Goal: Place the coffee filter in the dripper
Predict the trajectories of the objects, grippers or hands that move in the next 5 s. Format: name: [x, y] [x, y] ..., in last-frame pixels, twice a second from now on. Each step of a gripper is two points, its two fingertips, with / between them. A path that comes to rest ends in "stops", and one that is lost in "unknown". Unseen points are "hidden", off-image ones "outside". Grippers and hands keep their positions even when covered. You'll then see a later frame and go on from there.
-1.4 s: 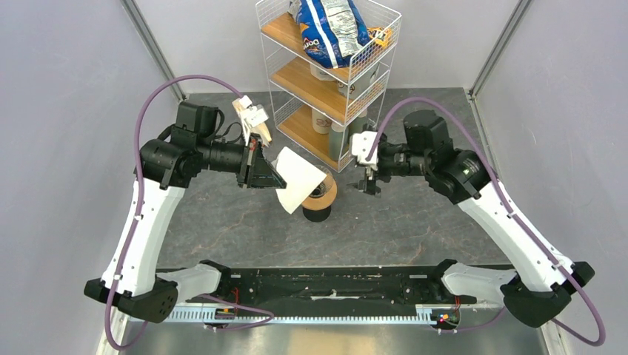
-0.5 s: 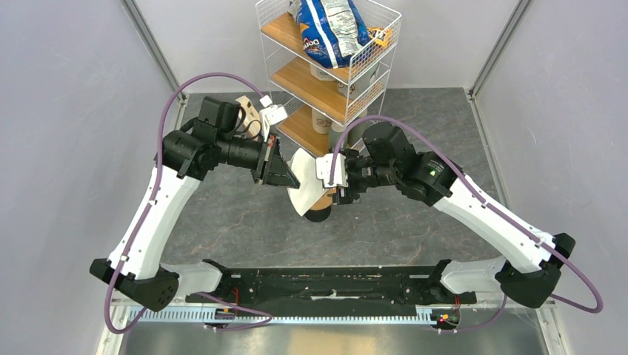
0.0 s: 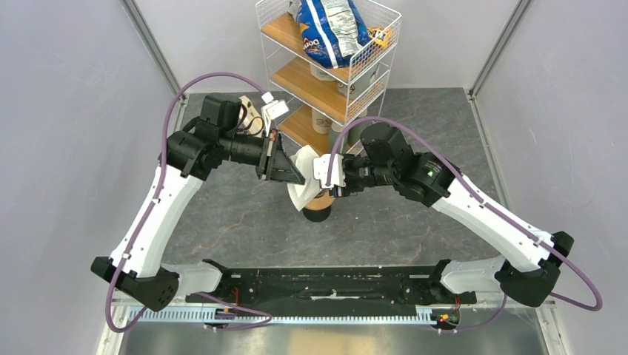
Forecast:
white paper coffee filter: [306, 178] [308, 183] [310, 188] [311, 192] [312, 192] [313, 192] [313, 191] [312, 185] [316, 179] stops
robot's left gripper: [305, 181]/[305, 181] [306, 183]/[306, 183] [301, 187]/[301, 187] [299, 200]/[299, 200] [301, 201]/[301, 201] [303, 196]/[303, 202] [308, 196]/[309, 205] [312, 192]/[312, 192] [319, 182]/[319, 182] stops
robot's right gripper: [325, 186]/[324, 170] [327, 188]/[326, 169] [336, 205]/[336, 178] [328, 186]/[329, 173] [322, 189]/[322, 183] [320, 187]/[320, 187] [318, 184]/[318, 184] [327, 185]/[335, 155] [337, 196]/[339, 163] [331, 193]/[331, 168] [331, 188]/[331, 178]

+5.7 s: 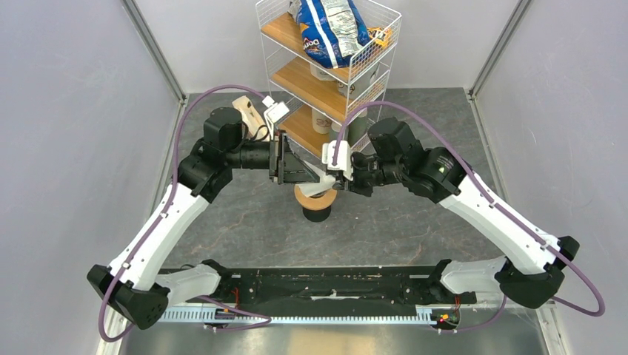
white paper coffee filter: [315, 179] [320, 167] [319, 165] [316, 167] [315, 167] [312, 173] [311, 173] [311, 175] [312, 184] stops
robot's left gripper: [317, 174]/[320, 178] [285, 142]/[286, 148] [288, 160]/[288, 174] [299, 165]/[299, 177] [309, 172]/[309, 172] [302, 177]/[302, 177] [300, 181]/[300, 181] [300, 174]/[304, 187] [311, 171]/[315, 182] [320, 176]/[322, 182] [319, 182]/[319, 182]
robot's right gripper: [333, 186]/[333, 185] [337, 174]/[337, 174] [330, 179]/[330, 179] [327, 180]/[327, 180] [326, 186]/[327, 176] [327, 190]/[328, 173] [327, 184]/[327, 179] [328, 181]/[328, 181] [329, 188]/[329, 188] [330, 193]/[330, 193] [331, 204]/[331, 175]

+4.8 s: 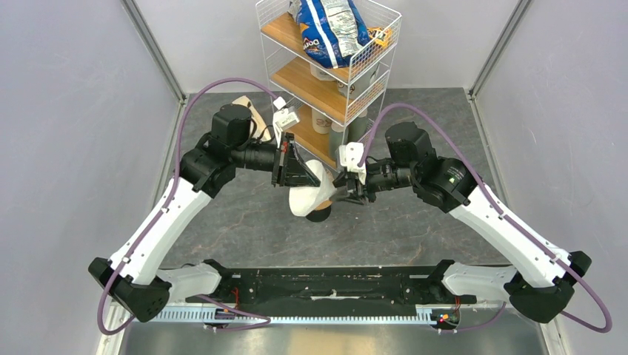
white paper coffee filter: [312, 189] [310, 173] [308, 157] [302, 163] [299, 170] [307, 172] [314, 175] [315, 177] stops
robot's left gripper: [321, 182]/[321, 182] [315, 169]/[315, 169] [315, 154]/[315, 154] [307, 159]/[307, 159] [304, 171]/[304, 171] [310, 174]/[312, 174] [303, 171]/[314, 174] [287, 162]/[302, 165] [261, 159]/[276, 157] [254, 153]/[268, 150] [250, 152]/[264, 148]
robot's right gripper: [330, 198]/[329, 187] [330, 192]/[334, 162] [321, 175]/[328, 148] [329, 195]/[336, 162] [343, 189]/[357, 163] [341, 185]/[357, 162] [337, 182]/[353, 161] [327, 172]/[346, 154] [324, 176]/[332, 160] [316, 177]/[317, 174] [314, 185]/[315, 182]

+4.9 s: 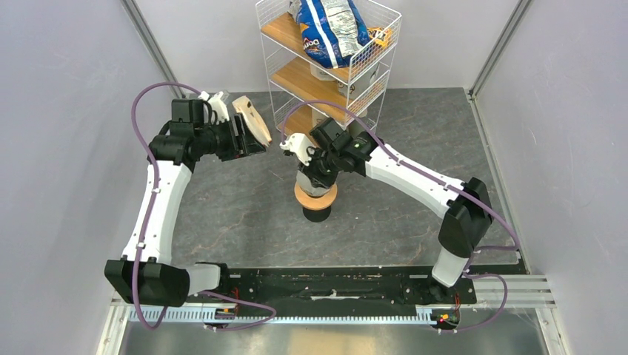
robot's left gripper: [251, 152]/[265, 148] [250, 152]/[264, 148] [249, 151]/[263, 147] [250, 151]/[263, 147] [253, 154]/[265, 150] [259, 159]/[270, 154] [283, 164]/[287, 163] [301, 167]/[304, 166] [303, 170]/[305, 169] [302, 171]/[305, 170] [305, 164]/[310, 163]
robot's right gripper: [314, 185]/[315, 182] [313, 188]/[314, 184] [313, 189]/[314, 185] [311, 185]/[313, 181] [313, 183]/[313, 183] [310, 177]/[310, 177] [331, 167]/[331, 167] [331, 175]/[331, 175] [327, 178]/[328, 178] [328, 182]/[329, 182] [323, 176]/[323, 175]

